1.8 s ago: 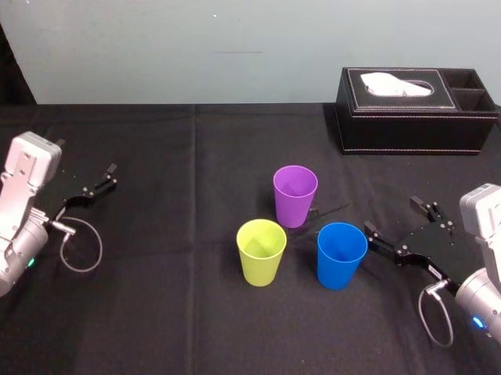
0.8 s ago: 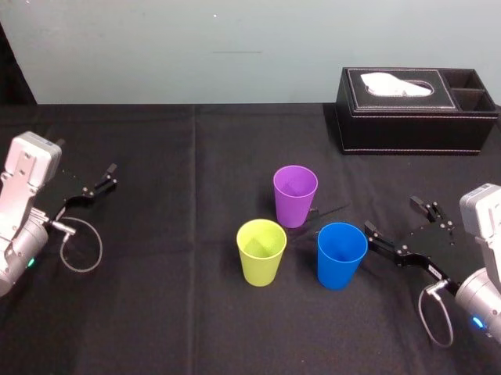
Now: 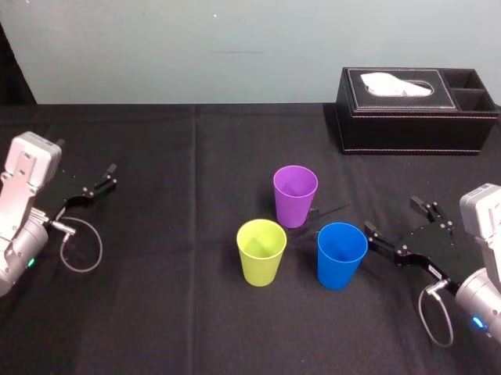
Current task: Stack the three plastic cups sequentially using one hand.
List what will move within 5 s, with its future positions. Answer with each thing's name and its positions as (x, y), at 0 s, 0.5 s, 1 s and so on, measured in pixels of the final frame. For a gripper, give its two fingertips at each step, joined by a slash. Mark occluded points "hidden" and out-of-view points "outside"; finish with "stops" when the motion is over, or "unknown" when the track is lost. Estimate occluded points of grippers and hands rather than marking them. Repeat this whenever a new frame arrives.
robot's right gripper: (367, 224)/(409, 202) (367, 224)/(409, 202) (367, 224)/(409, 202) (367, 224)/(409, 202) (367, 224)/(409, 202) (367, 224)/(409, 202) (365, 224)/(407, 201) (399, 230)/(442, 206) (421, 278)/(462, 251) (386, 306)/(423, 276) (357, 298)/(393, 268)

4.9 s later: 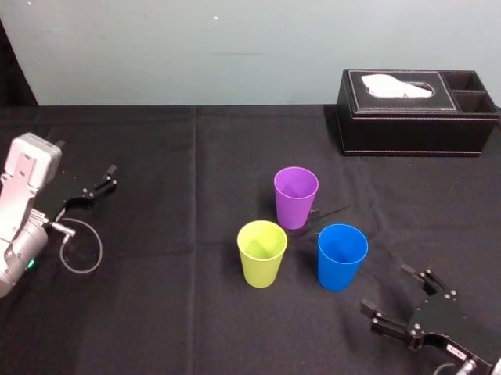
blue plastic cup: (341, 255) (341, 255) (341, 255) (341, 255) (341, 255) (341, 255) (341, 255) (342, 254) (342, 244) (337, 211) (326, 180)
robot's right gripper: (361, 300)/(397, 270) (345, 288)/(382, 260) (337, 283)/(373, 256) (330, 276)/(366, 250) (324, 269)/(361, 244) (316, 267)/(352, 240) (311, 261)/(348, 235) (315, 259)/(344, 238) (315, 255)/(341, 235) (311, 217)/(336, 193) (292, 171)/(316, 149)

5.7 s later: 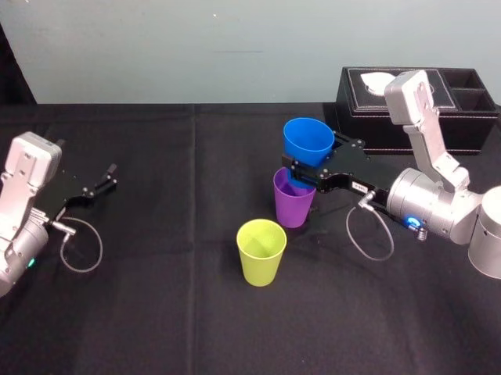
blue plastic cup: (308, 151) (303, 155) (298, 160) (297, 178) (296, 190) stops
robot's right gripper: (284, 157)/(308, 138) (278, 163)/(302, 144) (275, 167)/(300, 147) (272, 170)/(305, 144) (273, 168)/(306, 140) (304, 196)/(337, 164) (316, 277)/(345, 240) (286, 293)/(315, 255) (268, 288)/(298, 252) (257, 281)/(288, 245) (250, 278)/(280, 242)

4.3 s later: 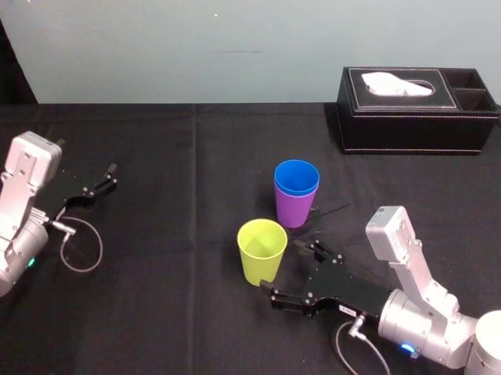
lime green plastic cup: (261, 252) (261, 252) (261, 252) (261, 252) (262, 251) (263, 249) (262, 233) (277, 179) (299, 132) (304, 141) (303, 149)
robot's right gripper: (260, 283)/(291, 247) (253, 278)/(284, 243) (246, 275)/(276, 240) (239, 268)/(270, 233) (237, 268)/(268, 233) (241, 262)/(264, 237) (241, 254)/(264, 228) (252, 184)/(277, 159) (278, 136)/(305, 116) (280, 152)/(306, 133) (281, 159)/(306, 140)

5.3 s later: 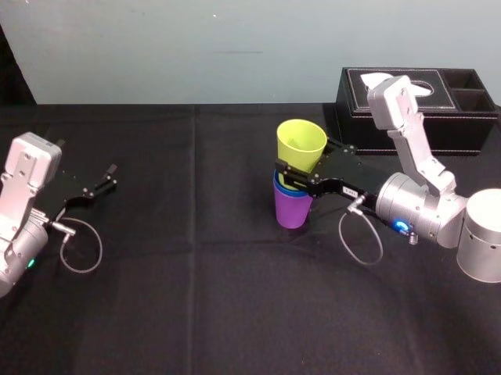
lime green plastic cup: (301, 153) (299, 156) (297, 185) stops
robot's right gripper: (277, 163)/(303, 144) (277, 165)/(302, 146) (273, 169)/(307, 143) (287, 156)/(325, 131) (343, 159)/(387, 143) (363, 185)/(408, 173) (361, 198)/(405, 187) stops

